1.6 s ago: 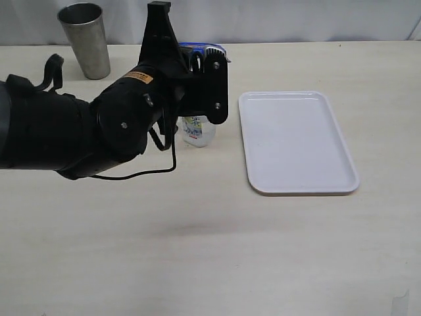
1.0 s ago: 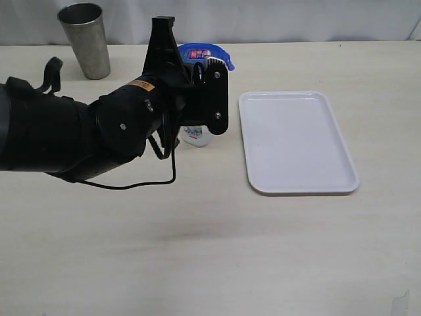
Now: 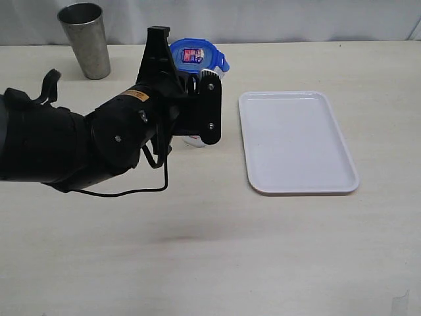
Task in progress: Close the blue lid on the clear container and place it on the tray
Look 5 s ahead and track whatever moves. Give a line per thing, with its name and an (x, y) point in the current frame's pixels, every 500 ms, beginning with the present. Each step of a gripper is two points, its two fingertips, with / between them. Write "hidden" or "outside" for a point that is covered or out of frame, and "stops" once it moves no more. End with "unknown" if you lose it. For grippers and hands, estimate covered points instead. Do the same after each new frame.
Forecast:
robot's left gripper: (186, 78)/(186, 80) (187, 75)/(187, 77) (192, 75)/(192, 77) (188, 80)/(188, 82) (191, 85)/(192, 87) (187, 80)/(187, 82) (191, 82)/(191, 84) (192, 82)/(192, 84) (194, 85)/(194, 87) (190, 77)/(190, 79) (186, 80)/(186, 81)

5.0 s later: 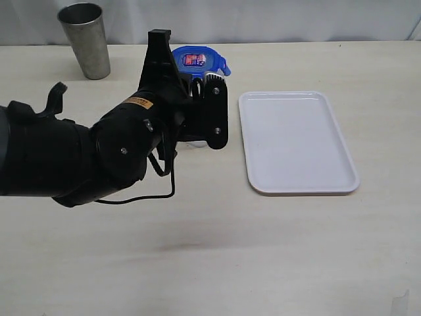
robot's left gripper: (186, 80)/(186, 81) (188, 82)/(188, 84) (191, 83)/(191, 85) (190, 82)/(190, 84) (189, 74)/(190, 95) (175, 59)/(181, 104) (143, 50)/(156, 95) (106, 44)/(112, 55) (100, 31)/(100, 31) (136, 23)/(136, 23) (163, 79)/(163, 79)

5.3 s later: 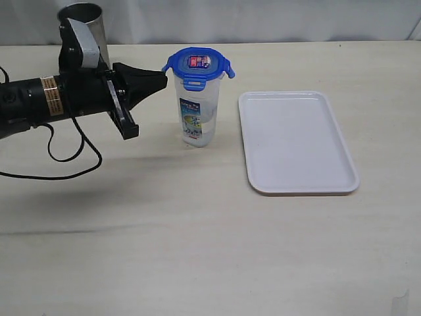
robot's left gripper: (166, 81)/(166, 81) (166, 81)/(166, 81) (163, 84)/(163, 84) (162, 86)/(162, 86) (158, 81)/(158, 81) (157, 80)/(157, 80) (157, 80)/(157, 80) (157, 80)/(157, 80) (157, 80)/(157, 80) (155, 75)/(155, 75) (160, 81)/(161, 81)
robot's right gripper: outside outside (345, 5)/(348, 4) (266, 53)/(267, 52) (245, 54)/(246, 53) (231, 59)/(232, 57) (227, 64)/(228, 63) (228, 72)/(229, 71) (229, 68)/(230, 66) (231, 64)/(232, 63) (232, 63)/(233, 62)

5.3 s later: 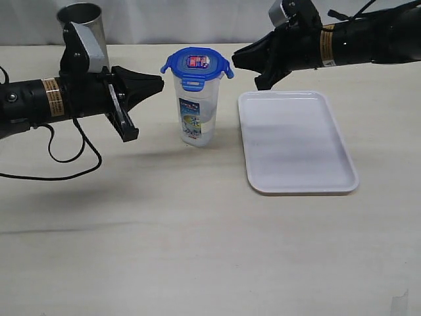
robot's left gripper: (162, 84)/(162, 84) (167, 78)/(167, 78) (170, 82)/(170, 83) (169, 80)/(169, 80) (168, 79)/(168, 79) (165, 81)/(165, 81) (141, 60)/(141, 60) (151, 61)/(151, 61) (157, 61)/(157, 61) (166, 59)/(166, 59) (156, 58)/(156, 59)
robot's right gripper: (232, 62)/(233, 61) (231, 53)/(232, 52) (228, 59)/(229, 58) (225, 68)/(226, 66) (226, 73)/(227, 72) (227, 77)/(228, 75) (232, 77)/(233, 75) stops

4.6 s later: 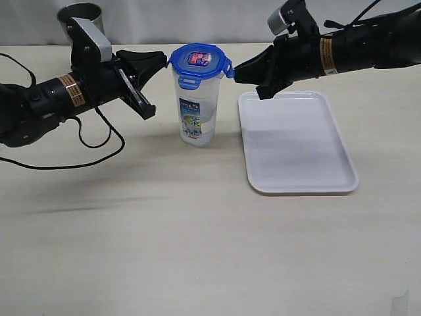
robot's left gripper: (165, 59)/(165, 59) (155, 58)/(155, 58) (152, 66)/(152, 66) (147, 81)/(147, 81) (154, 96)/(154, 96) (157, 95)/(157, 95) (160, 93)/(160, 93) (162, 94)/(162, 94) (154, 82)/(175, 106) (183, 95)/(209, 129) (189, 89)/(214, 120)
robot's right gripper: (232, 77)/(233, 75) (234, 75)/(235, 73) (262, 4)/(264, 2) outside (197, 36)/(199, 34) (194, 66)/(196, 64) stops

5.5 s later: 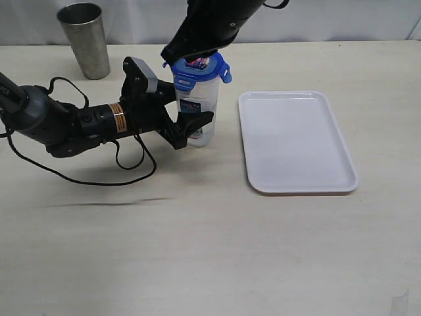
robot's right gripper: (183, 57)/(187, 54) (167, 77)/(179, 58) (180, 90)/(189, 71) (185, 94)/(191, 72) (187, 101)/(190, 78) (191, 97)/(191, 76) (186, 103)/(187, 77) (180, 105)/(185, 77) (158, 102)/(169, 75) (195, 67)/(217, 52) (202, 77)/(224, 78)

